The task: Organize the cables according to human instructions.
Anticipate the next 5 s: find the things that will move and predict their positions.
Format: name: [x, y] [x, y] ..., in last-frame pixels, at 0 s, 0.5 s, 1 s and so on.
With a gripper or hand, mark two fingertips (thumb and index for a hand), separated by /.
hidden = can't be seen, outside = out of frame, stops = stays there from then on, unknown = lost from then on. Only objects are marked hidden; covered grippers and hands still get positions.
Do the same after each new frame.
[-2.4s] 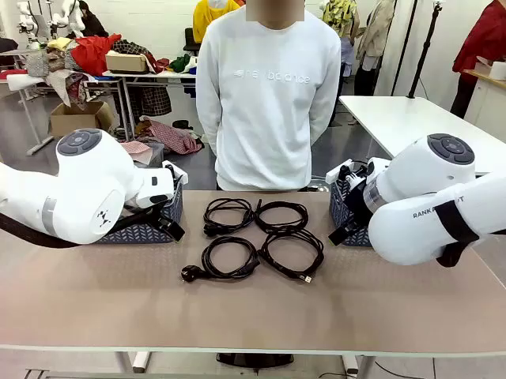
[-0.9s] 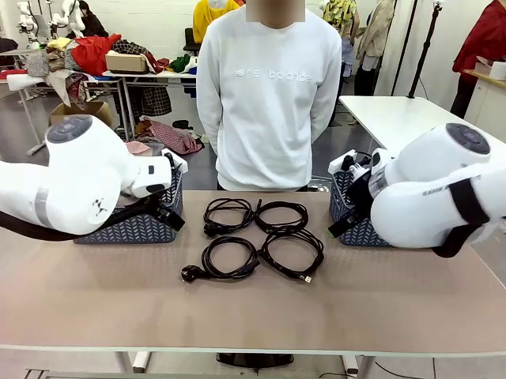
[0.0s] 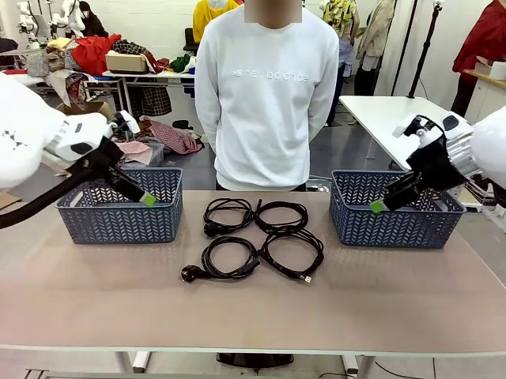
left gripper: [153, 203]/[148, 193] [151, 198]/[147, 188] [149, 196]/[146, 186] [149, 196]/[146, 186] [149, 196]/[146, 186] [149, 196]/[146, 186] [160, 207]/[158, 195] [177, 225]/[178, 208] [195, 244]/[198, 222] [204, 262]/[211, 236] [204, 264]/[211, 238]
hand on the left: outside outside outside [213, 192]/[208, 200] [187, 155]/[183, 166] [152, 162]/[144, 172] [139, 172]/[129, 183] [139, 173]/[129, 186] [138, 175]/[129, 189] stops

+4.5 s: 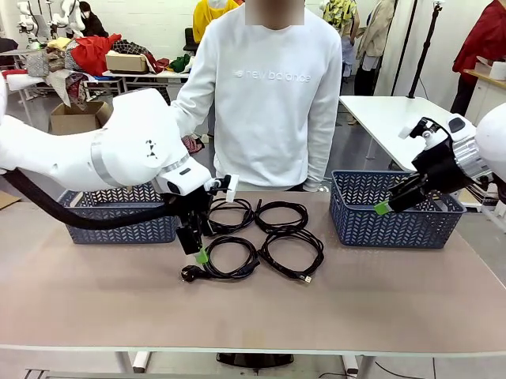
black coiled power cord with round plug: [225, 261] [225, 261] [225, 261] [225, 261] [225, 261] [225, 261] [225, 261] [224, 261] [222, 259] [211, 227] [197, 201]
left gripper: [204, 262]/[211, 236] [204, 264]/[211, 238] [205, 265]/[213, 238] [215, 276]/[221, 250] [221, 284]/[226, 259] [223, 288]/[228, 262] [221, 290]/[225, 266] [223, 282]/[225, 273] [221, 277]/[222, 271] [212, 243]/[213, 237] [197, 215]/[197, 209]
hand on the left: [138, 175]/[130, 191] [138, 175]/[130, 191] [138, 175]/[130, 191] [140, 173]/[130, 188] [143, 168]/[133, 184] [145, 166]/[134, 182] [145, 165]/[135, 181] [151, 156]/[140, 170] [191, 146]/[184, 157] outside outside

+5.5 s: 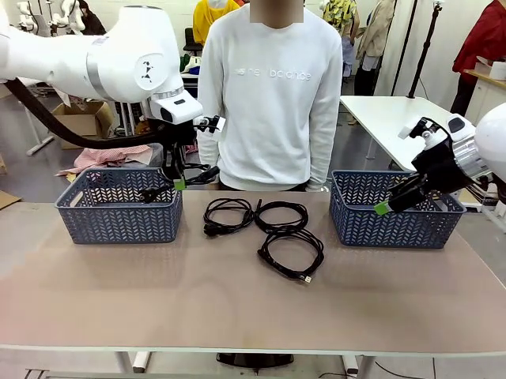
black coiled power cord with round plug: [183, 178] [175, 177] [158, 172] [144, 175] [141, 192] [138, 210] stops
left gripper: [180, 189]/[181, 183] [173, 187]/[174, 182] [156, 182]/[157, 176] [143, 179]/[145, 173] [140, 183]/[143, 175] [137, 186]/[142, 177] [134, 189]/[141, 176] [132, 191]/[140, 174] [137, 193]/[145, 176] [159, 200]/[164, 182] [181, 207]/[183, 188]

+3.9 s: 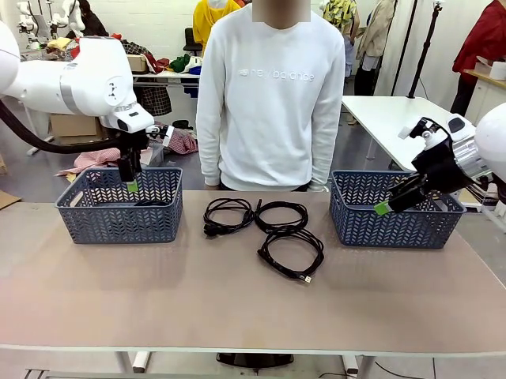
left gripper: [133, 192]/[141, 174] [155, 199]/[160, 181] [176, 206]/[179, 187] [197, 219]/[198, 197] [198, 224]/[199, 202] [199, 228]/[200, 205] stops
right gripper: [376, 210]/[382, 198] [376, 210]/[382, 198] [376, 210]/[382, 198] [376, 210]/[382, 198] [376, 210]/[382, 198] [376, 210]/[382, 198] [376, 210]/[382, 198] [376, 210]/[382, 198] [356, 221]/[361, 207] [332, 234]/[337, 217] [305, 249]/[310, 230]
hand on the right: outside outside outside outside outside [319, 160]/[328, 165] [349, 156]/[364, 167] [349, 157]/[365, 171] [353, 160]/[368, 173] stops

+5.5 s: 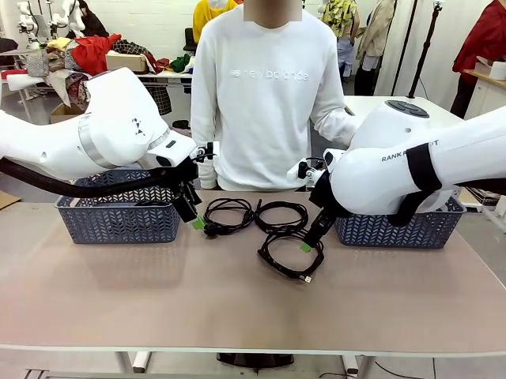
black coiled USB cable: [292, 254] [292, 254] [292, 254] [292, 254] [292, 254] [292, 254] [292, 254] [292, 254] [289, 251] [288, 242] [302, 209]
right gripper: [304, 251]/[308, 231] [303, 253]/[308, 233] [281, 266]/[287, 245] [274, 273]/[281, 252] [272, 275]/[279, 253] [270, 276]/[278, 255] [270, 276]/[277, 256] [271, 274]/[275, 264] [272, 270]/[275, 263] [278, 260]/[280, 254] [302, 230]/[304, 223]

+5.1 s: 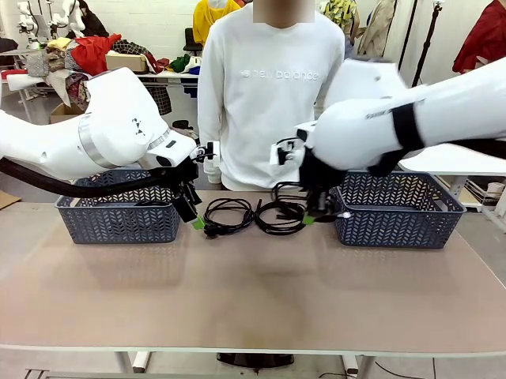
black coiled USB cable: [305, 203] [341, 182] [346, 177] [345, 178] [364, 175] [377, 176] [379, 179] [377, 197] [376, 214] [376, 218] [376, 218]
right gripper: [307, 223]/[309, 217] [350, 202]/[353, 195] [353, 195]/[356, 189] [353, 196]/[355, 189] [371, 192]/[373, 185] [384, 193]/[386, 187] [385, 196]/[386, 189] [384, 198]/[383, 190] [385, 199]/[378, 186] [386, 201]/[376, 182] [387, 201]/[376, 182]

